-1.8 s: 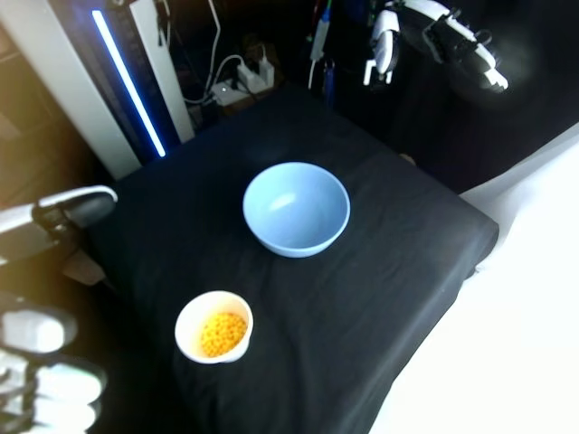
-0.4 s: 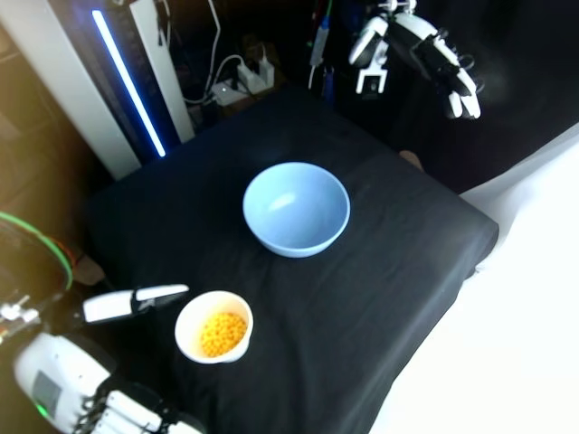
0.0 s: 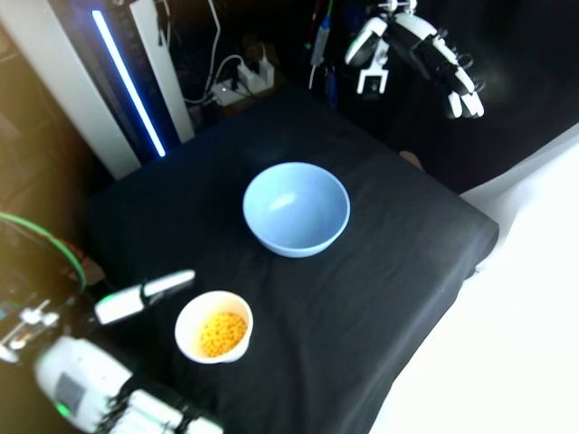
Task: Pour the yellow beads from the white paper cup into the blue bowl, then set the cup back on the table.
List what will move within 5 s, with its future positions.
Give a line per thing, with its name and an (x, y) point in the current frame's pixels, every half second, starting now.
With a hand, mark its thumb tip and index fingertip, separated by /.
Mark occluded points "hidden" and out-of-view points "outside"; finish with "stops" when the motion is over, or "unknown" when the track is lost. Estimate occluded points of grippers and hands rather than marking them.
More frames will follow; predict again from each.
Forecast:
white paper cup: (214, 328) (214, 328) (214, 328) (214, 326) (214, 325) (220, 318) (225, 307) (236, 286) (254, 264) (272, 246) (275, 244)
yellow beads: (223, 334) (223, 334) (223, 334) (222, 332) (222, 331) (223, 327) (225, 319) (234, 301) hidden hidden hidden
left robot hand: (194, 276)/(221, 431) (209, 275)/(242, 427) (221, 276)/(256, 420) (226, 276)/(261, 392) (232, 277)/(267, 363) (234, 274)/(269, 352) (234, 266)/(274, 336) (239, 248)/(283, 303) (247, 229)/(300, 273) (257, 212)/(319, 250) (260, 209)/(321, 245)
right robot hand: (347, 63)/(456, 117) (346, 70)/(451, 120) (345, 71)/(447, 122) (345, 76)/(445, 124) (346, 81)/(442, 127) (340, 84)/(441, 128) (337, 88)/(441, 131) (337, 91)/(439, 135) (337, 93)/(437, 137) (338, 94)/(434, 138) (334, 96)/(427, 143)

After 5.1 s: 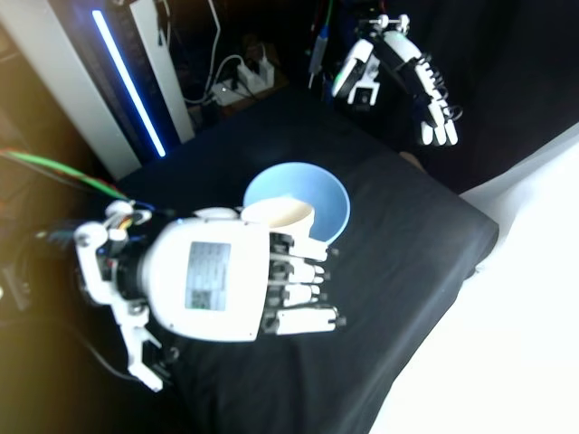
white paper cup: (276, 244) (274, 239) (276, 233) (276, 229) (275, 225) (275, 225) (274, 225) (273, 227) (264, 221) (241, 239) (215, 264)
left robot hand: (261, 209)/(321, 244) (258, 205)/(321, 235) (257, 199)/(326, 227) (256, 195)/(326, 224) (256, 190)/(330, 216) (257, 187)/(331, 212) (258, 186)/(330, 209) (259, 187)/(329, 212) (249, 186)/(328, 216) (229, 207)/(304, 248) (207, 233)/(274, 287)

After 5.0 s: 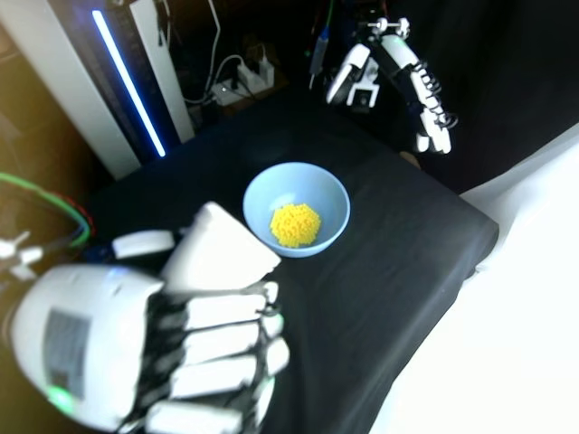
white paper cup: (215, 264) (205, 279) (195, 294) (198, 292) (201, 288) (212, 309) (228, 349) (243, 388) stops
left robot hand: (207, 233)/(274, 287) (200, 245)/(269, 303) (193, 256)/(264, 319) (195, 254)/(267, 314) (202, 245)/(278, 325) (211, 240)/(287, 340) (218, 240)/(291, 348) (225, 240)/(294, 356) (213, 240)/(280, 327) (176, 189)/(246, 258) (138, 201)/(140, 255)
right robot hand: (327, 102)/(422, 151) (328, 102)/(423, 150) (328, 102)/(425, 149) (328, 102)/(426, 149) (328, 102)/(423, 150) (328, 102)/(420, 151) (328, 102)/(418, 151) (327, 102)/(417, 151) (337, 99)/(426, 146) (356, 30)/(469, 62) (371, 0)/(496, 21)

